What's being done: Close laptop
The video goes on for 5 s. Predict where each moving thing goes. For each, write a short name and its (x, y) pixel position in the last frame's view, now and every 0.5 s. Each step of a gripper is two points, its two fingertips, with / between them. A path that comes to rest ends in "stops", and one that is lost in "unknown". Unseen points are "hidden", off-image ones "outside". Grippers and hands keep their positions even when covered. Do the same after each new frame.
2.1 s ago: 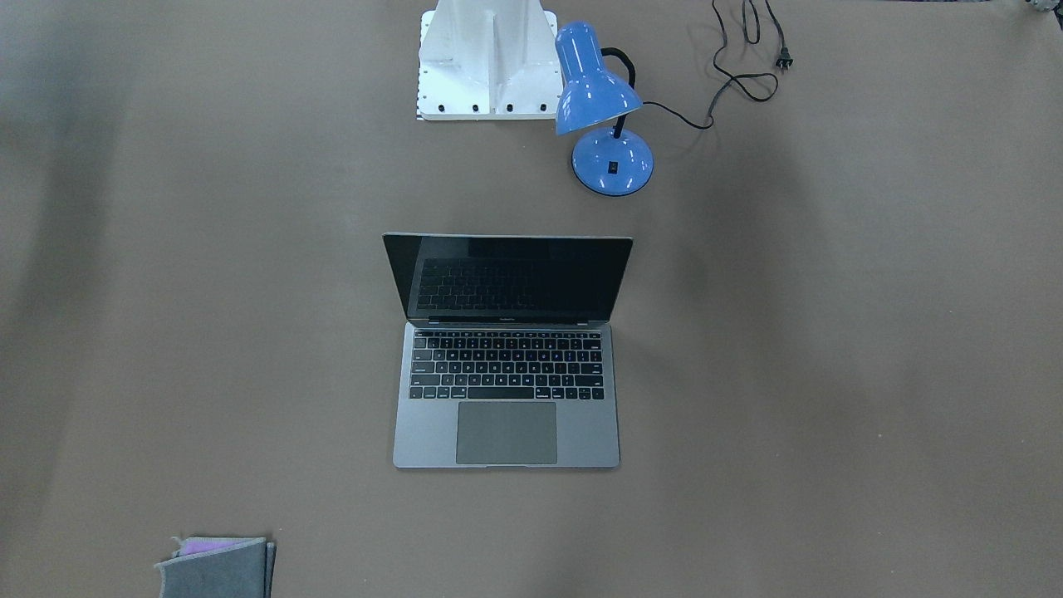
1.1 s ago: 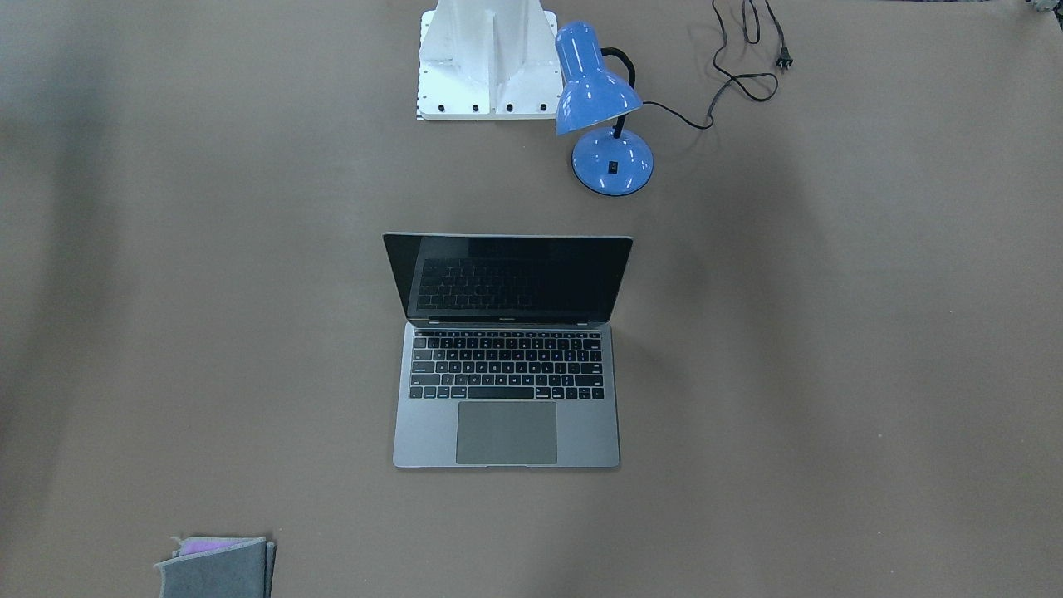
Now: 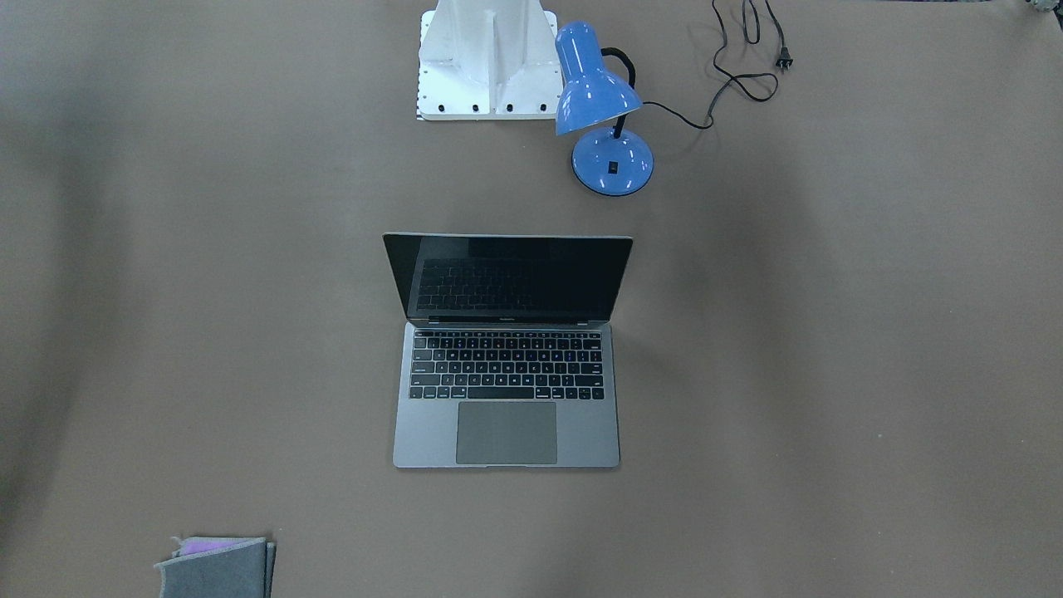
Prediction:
robot's left gripper: outside outside (1046, 233)/(975, 205) (911, 218)/(848, 193) (821, 217)/(767, 197) (742, 213)/(740, 212) (697, 208)/(697, 208) (633, 187)/(633, 187) (594, 202)/(594, 202) (588, 222)/(588, 222) (584, 231)/(584, 231)
robot's right gripper: outside outside outside (110, 144)/(45, 149) (186, 135)/(140, 136) (258, 124)/(257, 124) (340, 131)/(340, 131) (382, 149)/(382, 149) (407, 170)/(407, 170) (421, 190)/(421, 190) (429, 229)/(429, 229)

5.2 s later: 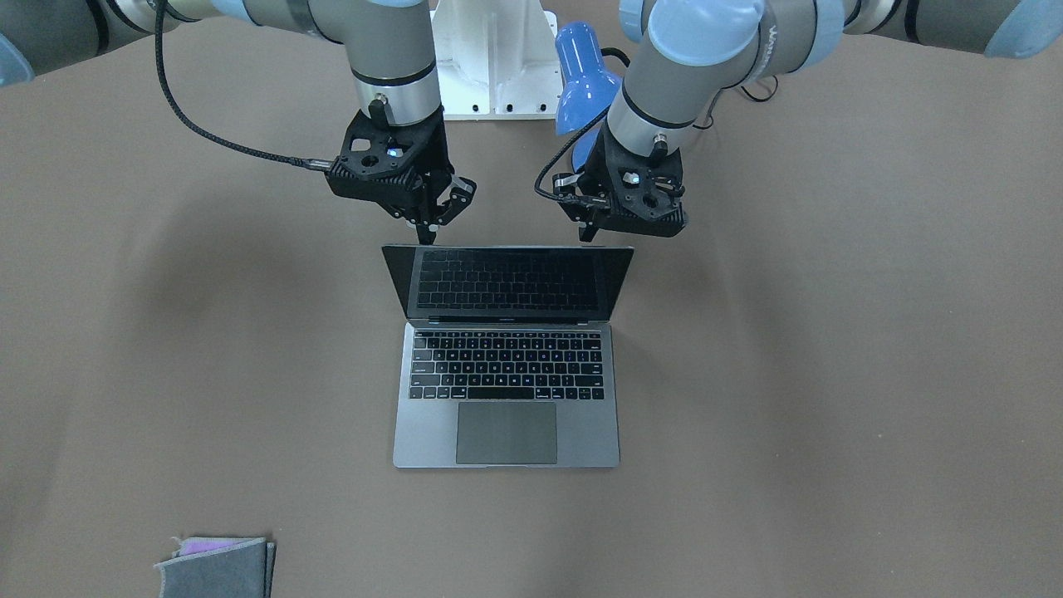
silver laptop: (507, 355) (507, 369) (507, 382) (507, 394) stops
robot's left gripper: (582, 235)/(582, 235) (581, 251)/(581, 251) (579, 279)/(579, 279) (586, 321)/(586, 321) (588, 361)/(588, 361) (597, 389)/(597, 389) (607, 423)/(607, 423) (612, 455)/(612, 455) (603, 449)/(603, 449) (594, 449)/(594, 449) (629, 390)/(608, 387)
robot's right gripper: (429, 242)/(429, 242) (431, 266)/(431, 266) (429, 292)/(429, 292) (422, 312)/(422, 312) (431, 347)/(431, 347) (437, 396)/(437, 396) (442, 429)/(442, 429) (439, 447)/(439, 447) (440, 448)/(440, 448) (437, 453)/(437, 453) (318, 428)/(308, 427)

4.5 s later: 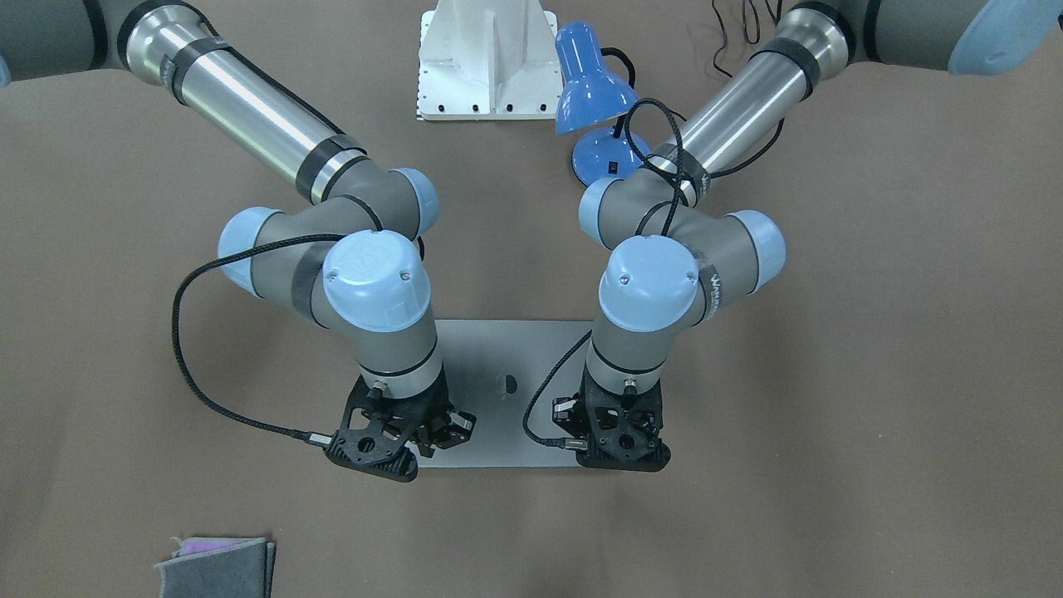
robot's left gripper: (594, 448)/(594, 448) (635, 386)/(609, 382) (820, 313)/(742, 297) (1046, 276)/(963, 256) outside/(1048, 214) outside/(1059, 203) outside/(1052, 200) stops
robot's right gripper: (433, 453)/(433, 453) (310, 426)/(296, 423) (137, 343)/(70, 345) outside outside outside outside stops

